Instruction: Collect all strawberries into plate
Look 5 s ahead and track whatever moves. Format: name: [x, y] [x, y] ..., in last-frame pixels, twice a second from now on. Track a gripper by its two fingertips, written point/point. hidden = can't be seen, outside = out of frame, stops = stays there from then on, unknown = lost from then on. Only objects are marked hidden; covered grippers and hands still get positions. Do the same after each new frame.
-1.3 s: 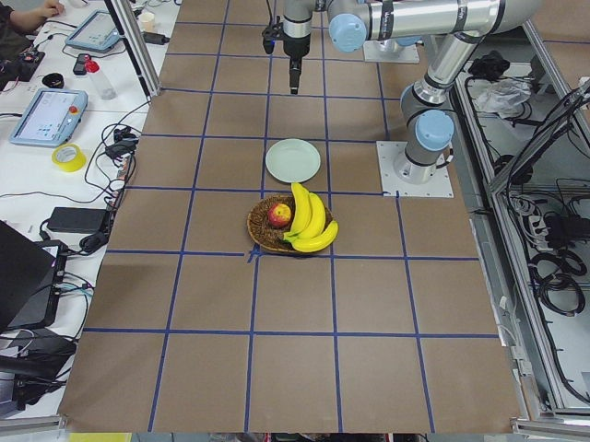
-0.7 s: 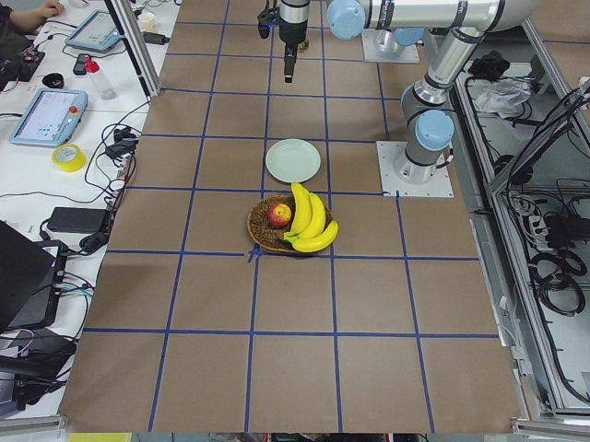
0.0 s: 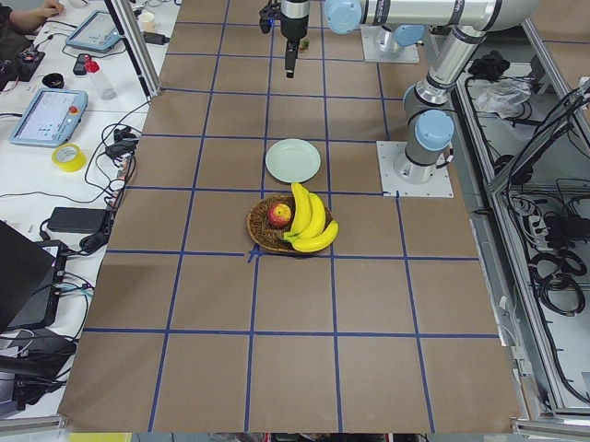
robot's left gripper: [290, 78]/[293, 60] [290, 80]/[293, 62] [291, 83]/[293, 65] [292, 85]/[295, 67] [291, 88]/[294, 70] [291, 89]/[294, 71] [292, 89]/[294, 71] [290, 89]/[293, 71] stops
robot's right gripper: outside outside [286, 11]/outside [295, 40]/[298, 28] [300, 53]/[303, 41] [302, 51]/[303, 48] [302, 51]/[303, 48] [304, 52]/[305, 45] [306, 52]/[307, 47] [301, 50]/[302, 46] [298, 61]/[299, 57]

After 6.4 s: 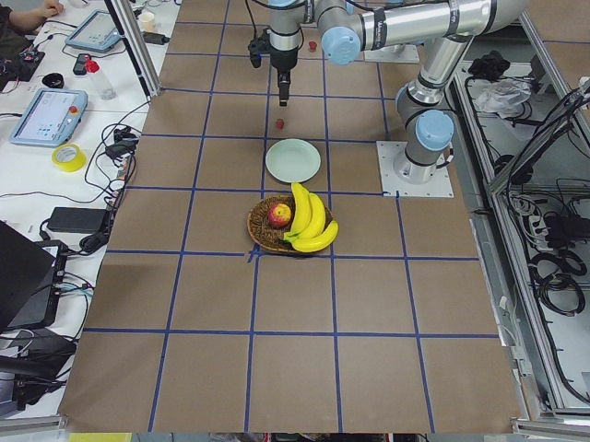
red strawberry: [313, 45] [313, 45] [313, 45] [313, 45] [313, 45] [312, 46] [310, 49] [302, 68] [294, 91] [286, 108] [281, 114]
robot's left gripper: [283, 106]/[282, 87] [283, 106]/[282, 87] [283, 106]/[282, 87] [284, 107]/[283, 88] [284, 107]/[283, 88] [286, 107]/[285, 88] [285, 110]/[284, 91] [284, 113]/[283, 94] [281, 116]/[280, 97] stops
robot's right gripper: [289, 86]/[291, 73] [293, 49]/[295, 34] [299, 41]/[303, 27] [311, 49]/[315, 35] [311, 53]/[315, 41] [313, 52]/[315, 45] [310, 53]/[312, 49] [300, 69]/[301, 65] [293, 95]/[295, 91] [289, 111]/[292, 106] [281, 87]/[287, 75]

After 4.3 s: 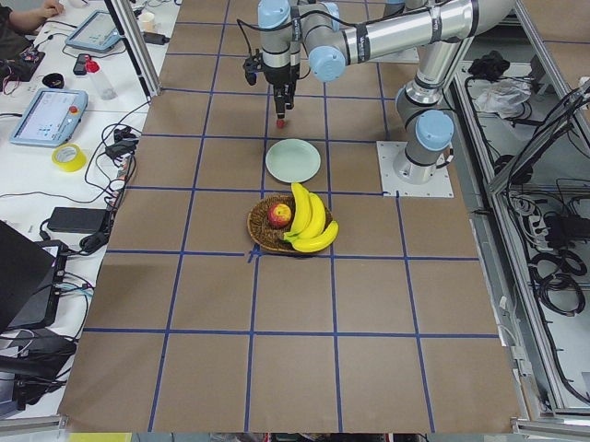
robot's left gripper: [281, 118]/[280, 99] [285, 120]/[282, 101] [275, 114]/[272, 94] [270, 116]/[267, 97] [276, 125]/[277, 107] [284, 131]/[286, 116] [284, 132]/[286, 118] [284, 129]/[285, 120] [282, 130]/[284, 120] stops
robot's right gripper: [290, 109]/[292, 105] [287, 104]/[292, 94] [272, 45]/[279, 34] [273, 22]/[277, 12] [285, 40]/[288, 30] [292, 47]/[294, 36] [295, 48]/[297, 38] [295, 47]/[296, 42] [292, 49]/[293, 45] [292, 66]/[294, 61] [296, 85]/[298, 82]

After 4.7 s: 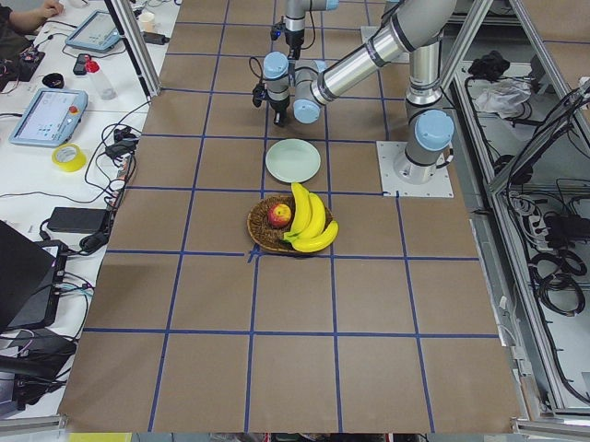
red strawberry: [280, 123] [274, 128] [278, 145] [284, 164] [280, 168] stops
red strawberry: hidden [281, 114] hidden hidden hidden hidden [281, 114] [281, 114] [281, 114] [281, 114] [286, 132]
robot's left gripper: [281, 126]/[283, 119] [276, 131]/[277, 123] [280, 157]/[280, 148] [292, 165]/[291, 156] [292, 167]/[290, 149] [279, 144]/[278, 123] [269, 122]/[272, 103] [273, 122]/[278, 104] [277, 123]/[282, 106] [278, 119]/[280, 112] [269, 121]/[270, 115]
robot's right gripper: [294, 76]/[296, 72] [297, 91]/[299, 89] [294, 100]/[297, 97] [288, 84]/[294, 74] [274, 28]/[280, 15] outside outside outside stops

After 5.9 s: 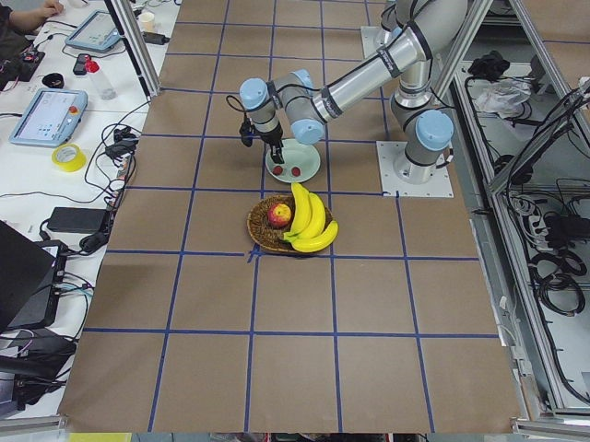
red strawberry: [296, 171] [300, 163] [304, 154] [304, 150] stops
red strawberry: hidden hidden [294, 101] [294, 101] [294, 101] [294, 101] [288, 97] [280, 118] [274, 139] [278, 148] [282, 157]
robot's left gripper: [282, 162]/[281, 149] [277, 140]/[276, 121] [277, 111]/[275, 93] [286, 104]/[282, 86] [294, 107]/[290, 91] [296, 106]/[293, 95] [290, 101]/[289, 95] [270, 112]/[269, 106] [278, 144]/[277, 137] [281, 152]/[279, 137] [262, 138]/[261, 118]

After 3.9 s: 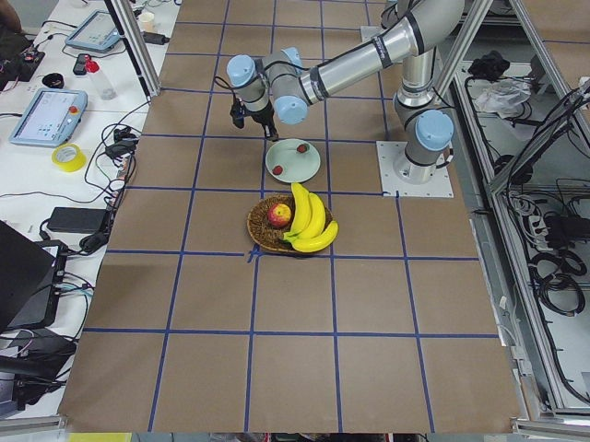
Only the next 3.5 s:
red strawberry: [273, 137] [277, 146] [281, 155] stops
robot's left gripper: [276, 140]/[274, 133] [282, 151]/[280, 139] [266, 142]/[264, 122] [255, 120]/[255, 99] [258, 97]/[260, 78] [266, 84]/[269, 65] [270, 77]/[274, 58] [274, 73]/[278, 54]

